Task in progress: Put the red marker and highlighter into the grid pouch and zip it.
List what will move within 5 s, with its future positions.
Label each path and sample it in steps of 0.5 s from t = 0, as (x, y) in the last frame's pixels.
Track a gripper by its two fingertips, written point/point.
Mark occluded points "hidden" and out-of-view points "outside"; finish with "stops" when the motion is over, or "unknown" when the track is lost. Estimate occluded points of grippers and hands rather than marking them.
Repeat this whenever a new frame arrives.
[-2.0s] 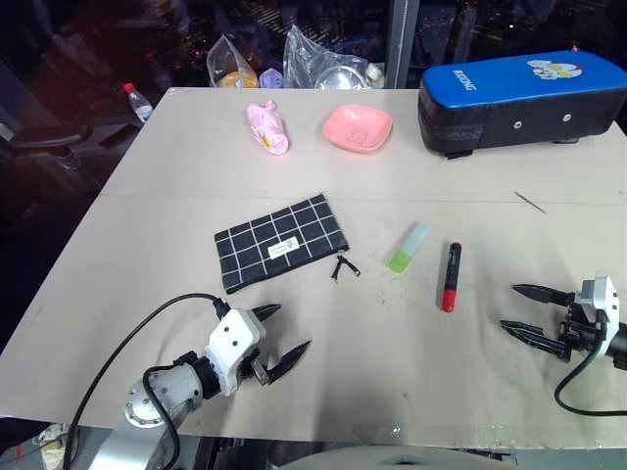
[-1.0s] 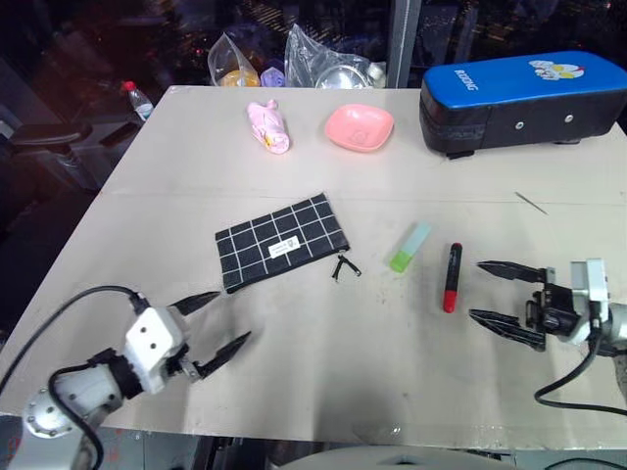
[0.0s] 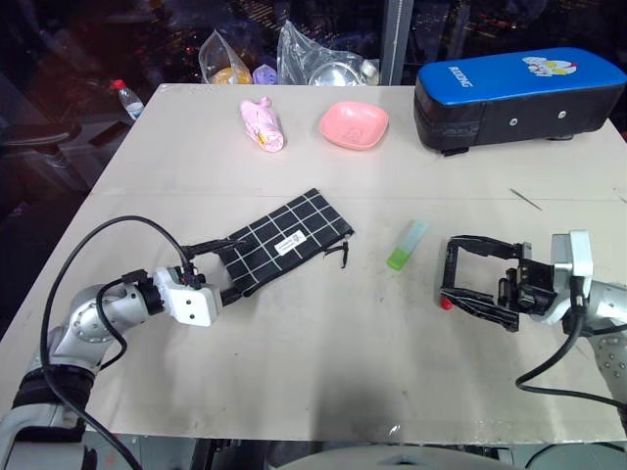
black grid zipper pouch: (285, 241) (293, 238) (296, 232) (309, 217) (328, 202) (344, 191) (350, 202) (353, 212) (349, 196) (352, 210) (357, 218)
black marker with red cap: (452, 277) (452, 277) (452, 277) (450, 276) (445, 271) stops
left gripper: (246, 241)/(255, 285) (252, 237)/(266, 279) (273, 245)/(279, 259) (293, 234)/(296, 238) (308, 218)/(311, 222) (319, 206)/(323, 210) (325, 215)/(328, 219) (327, 227)/(330, 230) (327, 230)/(331, 234) (326, 227)/(330, 230) (328, 225)/(331, 228)
right gripper: (450, 238)/(440, 290) (453, 232)/(441, 284) (453, 231)/(440, 282) (439, 220)/(428, 261) (411, 191)/(404, 214) (394, 170)/(392, 175) (395, 187)/(393, 191) (390, 206)/(388, 210) (376, 222)/(375, 227) (384, 221)/(382, 225) (382, 220)/(381, 224)

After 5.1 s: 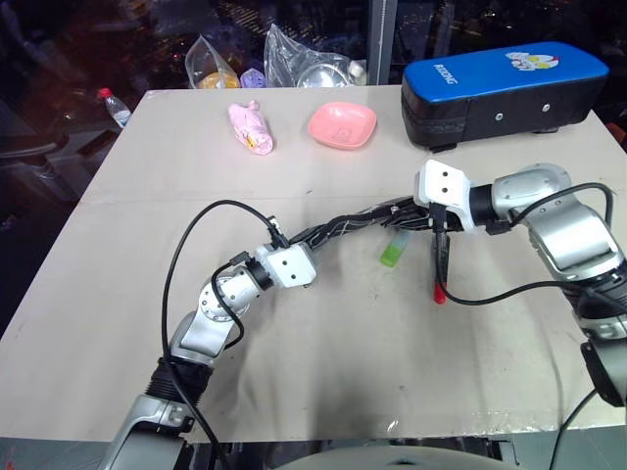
black grid zipper pouch: (358, 218) (357, 221) (356, 224) (356, 217) (357, 213) (359, 214) (357, 202) (342, 192) (348, 193) (351, 194) (365, 205)
black marker with red cap: (442, 268) (442, 268) (442, 268) (442, 268) (442, 268) (442, 268) (442, 268) (442, 268) (451, 263) (467, 230) (427, 187)
left gripper: (328, 224)/(331, 228) (329, 226)/(332, 230) (332, 228)/(335, 232) (333, 226)/(336, 230) (334, 223)/(337, 226) (336, 221)/(339, 225) (331, 207)/(334, 211) (312, 202)/(315, 206) (317, 203)/(320, 207) (320, 204)/(323, 208) (335, 211)/(338, 214)
right gripper: (381, 220)/(380, 224) (364, 226)/(363, 230) (345, 232)/(344, 236) (359, 234)/(360, 254) (377, 221)/(378, 242) (382, 202)/(381, 209) (366, 173)/(361, 220) (454, 203)/(421, 234) (459, 267)/(438, 282) (483, 238)/(476, 248) (443, 178)/(444, 192)

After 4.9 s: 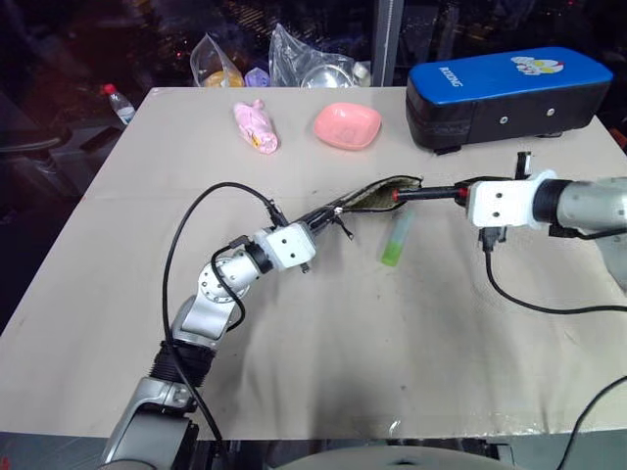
black grid zipper pouch: (362, 201) (359, 194) (351, 181) (343, 168) (345, 171) (347, 172) (354, 181) (365, 195) (376, 205) (380, 202) (384, 200)
black marker with red cap: (437, 193) (397, 186) (360, 185) (323, 184) (326, 186) (328, 188) hidden hidden hidden hidden hidden
green highlighter: (397, 239) (397, 239) (397, 239) (397, 239) (392, 237) (385, 234) (394, 223) (409, 209) (429, 191) (419, 193) (409, 195)
left gripper: (329, 208)/(332, 211) (329, 203)/(332, 206) (322, 193)/(325, 196) (315, 183)/(318, 186) (316, 184)/(320, 187) (318, 186)/(322, 189) (326, 191)/(330, 194) (339, 199)/(343, 203) (350, 206)/(353, 210) (353, 204)/(356, 208) (356, 203)/(359, 207)
right gripper: (454, 185)/(454, 200) (433, 185)/(426, 203) (421, 195)/(404, 217) (409, 204)/(382, 231) (404, 221)/(382, 238) (396, 233)/(381, 246) (405, 224)/(397, 236) (425, 203)/(421, 219) (450, 181)/(450, 201) (435, 181)/(436, 202) (421, 180)/(422, 203)

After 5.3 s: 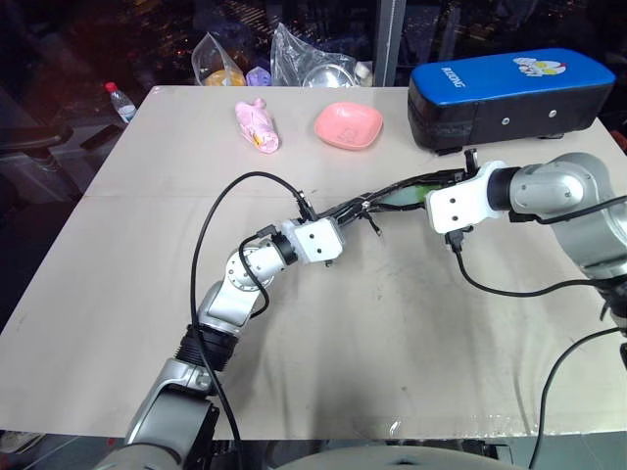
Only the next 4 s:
black grid zipper pouch: (386, 199) (396, 191) (397, 190) (402, 193) (398, 194) (395, 196) (395, 194) (368, 211) (368, 225)
left gripper: (358, 202)/(361, 206) (363, 195)/(366, 199) (362, 197)/(364, 201) (362, 198)/(365, 202) (363, 198)/(366, 202) (364, 198)/(367, 202) (361, 198)/(363, 202) (329, 205)/(346, 225) (280, 271)/(308, 303)
right gripper: (412, 180)/(413, 204) (406, 159)/(398, 215) (393, 214)/(384, 266) (361, 206)/(348, 232) (380, 202)/(372, 218) (399, 199)/(397, 204) (457, 189)/(455, 195) (491, 212)/(462, 245) (485, 244)/(464, 280)

